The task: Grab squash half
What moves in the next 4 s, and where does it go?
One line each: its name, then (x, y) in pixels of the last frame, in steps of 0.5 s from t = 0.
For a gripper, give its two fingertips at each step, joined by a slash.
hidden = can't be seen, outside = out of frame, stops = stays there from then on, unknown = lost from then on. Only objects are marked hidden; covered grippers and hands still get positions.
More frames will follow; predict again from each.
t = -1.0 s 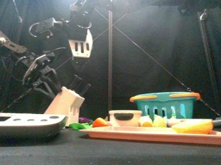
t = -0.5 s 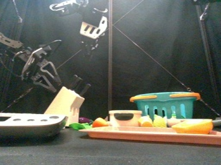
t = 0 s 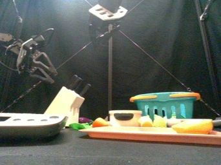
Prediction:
orange squash half: hidden hidden hidden hidden hidden hidden (180, 122) (180, 119) (179, 115)
left gripper: (57, 74)/(53, 83) (56, 71)/(54, 80) (58, 69)/(56, 76) (60, 67)/(58, 72) (61, 64)/(60, 68) stops
right gripper: (94, 49)/(102, 47) (111, 48)/(120, 48) (129, 65)/(139, 67) (147, 83)/(158, 86) (165, 100)/(176, 105) (171, 114)/(184, 116) (174, 121)/(188, 122) (175, 121)/(188, 121) (177, 117)/(186, 117)

